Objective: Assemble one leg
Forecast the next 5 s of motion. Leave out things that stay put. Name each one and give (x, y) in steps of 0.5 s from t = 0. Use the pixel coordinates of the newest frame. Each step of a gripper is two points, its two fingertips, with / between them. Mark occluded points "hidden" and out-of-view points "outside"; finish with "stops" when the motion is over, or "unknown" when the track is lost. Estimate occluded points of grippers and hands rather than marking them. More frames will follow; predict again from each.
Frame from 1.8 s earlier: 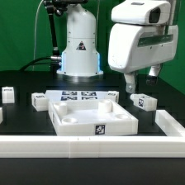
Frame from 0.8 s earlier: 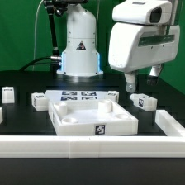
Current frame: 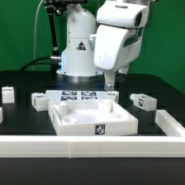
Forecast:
white square tabletop: (91, 117) (91, 117) (91, 117) (91, 117) (91, 117) (91, 117) (91, 117) (93, 118) (96, 119) (121, 123) (131, 126)
gripper: (111, 89)/(120, 82) (112, 89)/(115, 82) (102, 91)/(99, 82) (95, 92)/(86, 83) (85, 94)/(76, 84) (78, 109)/(70, 98) (75, 113)/(69, 103) (72, 108)/(71, 107) (73, 108)/(72, 107) (102, 112)/(101, 110) (114, 114)/(114, 113)

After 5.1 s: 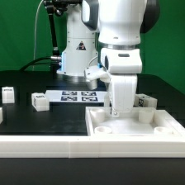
gripper: (114, 114)/(114, 113) (116, 119)/(112, 108) (116, 120)/(111, 108) (126, 91)/(124, 83) (123, 91)/(126, 84) (138, 90)/(153, 85) (141, 90)/(161, 87) (141, 94)/(160, 90) (145, 94)/(164, 90) (141, 100)/(160, 95) (140, 102)/(158, 97)

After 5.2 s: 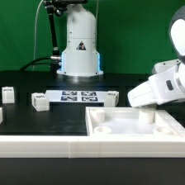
white table leg with tags: (145, 102) (146, 97) (146, 85) (148, 66) (154, 55) (158, 51) (158, 46) (161, 53) (163, 61) (161, 78) (162, 105)
gripper: (143, 101)/(154, 98) (145, 100)/(153, 98) (145, 74)/(154, 71) (146, 70)/(155, 67) (156, 49)/(165, 45) (153, 42)/(164, 40) (150, 37)/(162, 36) (154, 44)/(168, 43) (150, 49)/(164, 49) (151, 67)/(165, 67) (151, 94)/(165, 93)

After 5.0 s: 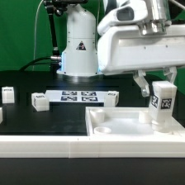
white table leg with tags: (162, 105) (168, 108) (165, 112) stops
gripper: (151, 94)/(165, 93) (158, 98)/(171, 96) (155, 103)/(168, 101) (147, 104)/(176, 100) (144, 99)/(174, 96) (148, 92)/(177, 87) (150, 92)/(182, 85) (150, 96)/(183, 89) (147, 105)/(179, 98) (156, 103)/(172, 100) (156, 102)/(173, 101)

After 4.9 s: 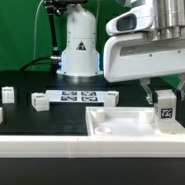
gripper: (157, 102)/(174, 100) (153, 102)/(170, 101) (152, 101)/(167, 101) (154, 100)/(165, 102) (155, 98)/(167, 102) (142, 99)/(175, 101) (147, 101)/(183, 100) (150, 102)/(179, 100) (156, 101)/(172, 100) (156, 101)/(172, 102) (159, 100)/(167, 103)

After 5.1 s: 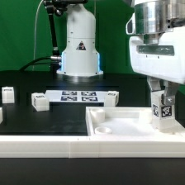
gripper: (159, 100)/(167, 103) (161, 100)/(166, 103) (151, 98)/(177, 104) (148, 100)/(183, 102) (142, 102)/(179, 102) (150, 102)/(172, 102) (153, 102)/(170, 103) (160, 103)/(172, 105) (159, 102)/(164, 105) (156, 101)/(173, 107) (150, 105)/(183, 108)

